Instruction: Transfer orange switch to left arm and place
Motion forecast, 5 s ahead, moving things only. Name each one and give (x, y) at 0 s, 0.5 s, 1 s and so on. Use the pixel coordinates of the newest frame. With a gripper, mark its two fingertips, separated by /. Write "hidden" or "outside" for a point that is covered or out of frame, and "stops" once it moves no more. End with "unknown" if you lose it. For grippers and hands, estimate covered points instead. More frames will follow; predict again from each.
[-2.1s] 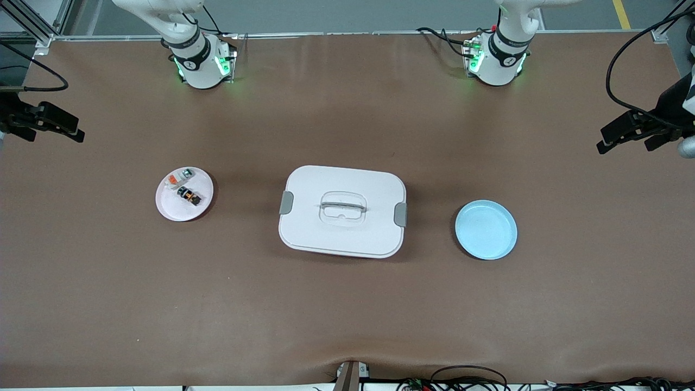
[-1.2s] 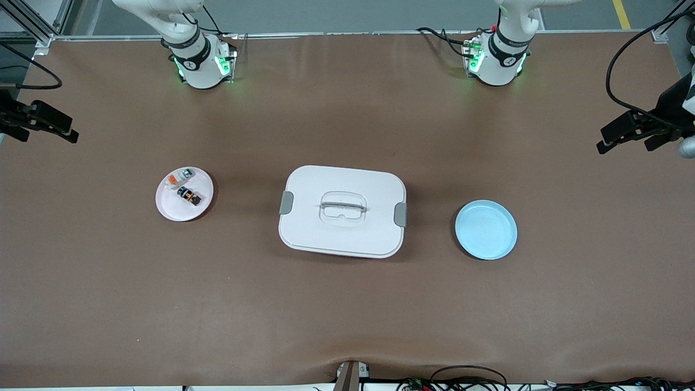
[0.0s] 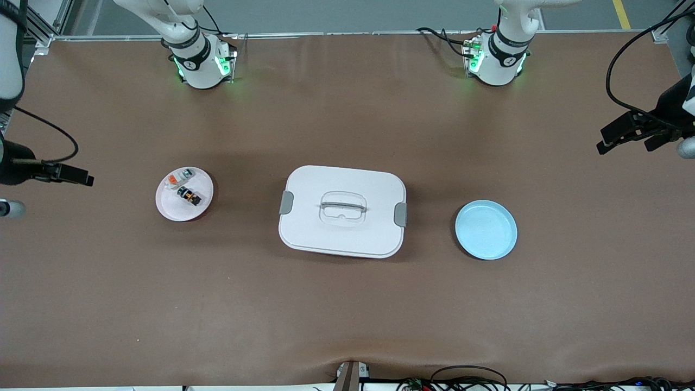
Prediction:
robot's left gripper: (601, 151)/(645, 148) (601, 151)/(645, 148) (601, 151)/(645, 148) (600, 151)/(644, 148) (600, 151)/(644, 149) (600, 152)/(644, 149) (600, 152)/(644, 149) (600, 152)/(644, 149) (600, 152)/(644, 149) (600, 152)/(644, 149) (613, 142)/(643, 138)
robot's right gripper: (52, 177)/(90, 181) (75, 188)/(106, 200) (119, 193)/(143, 211) (150, 188)/(169, 205) (161, 190)/(180, 206) (166, 188)/(185, 204) (174, 187)/(194, 201) (177, 189)/(197, 201) (182, 190)/(198, 200) (181, 187)/(196, 197) (189, 179)/(202, 196)

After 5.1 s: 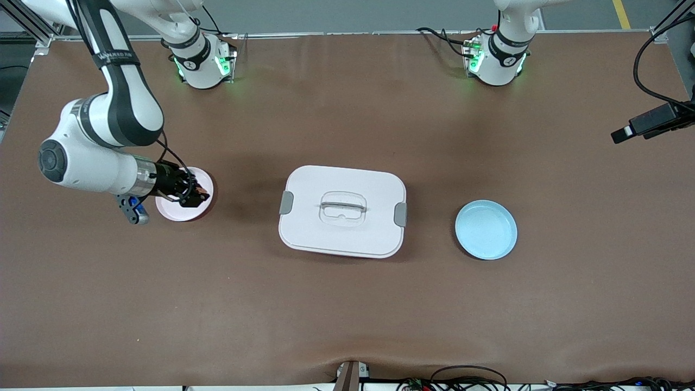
black and orange switch: (199, 195) (243, 191) (295, 182) (346, 172) (380, 171) (404, 166) (408, 162) (412, 158) stops
robot's left gripper: (613, 140)/(642, 136) (566, 114)/(581, 118) (498, 111)/(515, 118) (457, 116)/(476, 124) (437, 128)/(456, 134) (421, 139)/(441, 148) (419, 146)/(439, 159) (413, 137)/(434, 152) (410, 135)/(427, 149) (410, 138)/(419, 145) (410, 138)/(419, 145)
robot's right gripper: (193, 179)/(206, 196) (238, 171)/(246, 194) (294, 163)/(298, 191) (354, 148)/(354, 178) (391, 152)/(386, 182) (417, 141)/(411, 171) (424, 134)/(418, 165) stops

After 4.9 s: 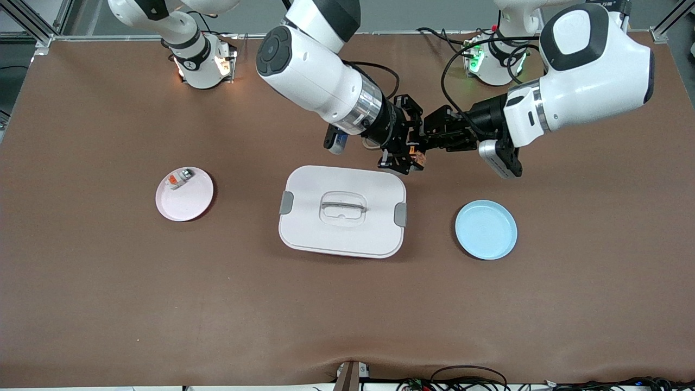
black and orange switch: (416, 159) (419, 162) (438, 168) (466, 170) (495, 172) (502, 183) (502, 196) (496, 209) (491, 222) (488, 222) (485, 223)
robot's left gripper: (410, 138)/(419, 145) (413, 142)/(423, 149) (431, 152)/(442, 155) (449, 161)/(461, 157) (490, 180)/(496, 168) (503, 187)/(504, 173) (504, 203)/(503, 189) (496, 215)/(495, 202) (490, 223)/(488, 211) (481, 229)/(481, 217) (478, 230)/(478, 218)
robot's right gripper: (428, 136)/(420, 167) (428, 130)/(417, 171) (402, 136)/(395, 177) (342, 148)/(347, 187) (270, 173)/(286, 207) (176, 177)/(207, 200) (105, 186)/(145, 189) (77, 176)/(118, 174) (71, 172)/(111, 170) (64, 167)/(105, 166) (55, 163)/(97, 164)

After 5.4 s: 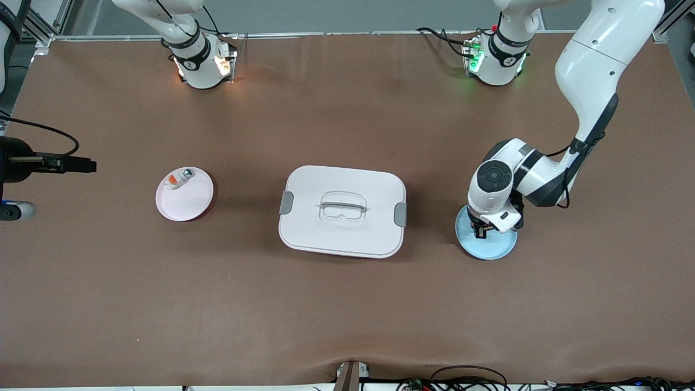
robot's left gripper: (478, 230)/(477, 218) (478, 234)/(478, 215) (488, 244)/(486, 216) (490, 241)/(491, 212) (493, 233)/(501, 204) (506, 224)/(521, 199) (516, 218)/(538, 199) (524, 211)/(555, 205) (545, 206)/(580, 202) (568, 199)/(607, 194) (581, 190)/(622, 184)
robot's right gripper: (51, 164)/(94, 166) (57, 156)/(99, 159) (62, 152)/(102, 154) (45, 155)/(86, 158) (35, 153)/(78, 154) stops

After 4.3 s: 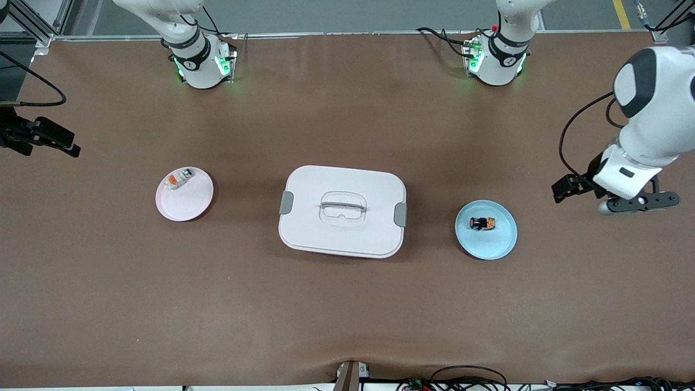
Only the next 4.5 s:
robot's left gripper: (558, 200)/(596, 196) (576, 194)/(616, 189) (582, 189)/(623, 184) (587, 189)/(628, 183) (587, 190)/(628, 183) (587, 191)/(628, 183) (596, 185)/(638, 177) (605, 157)/(648, 149) (604, 146)/(650, 142) (607, 146)/(653, 141)

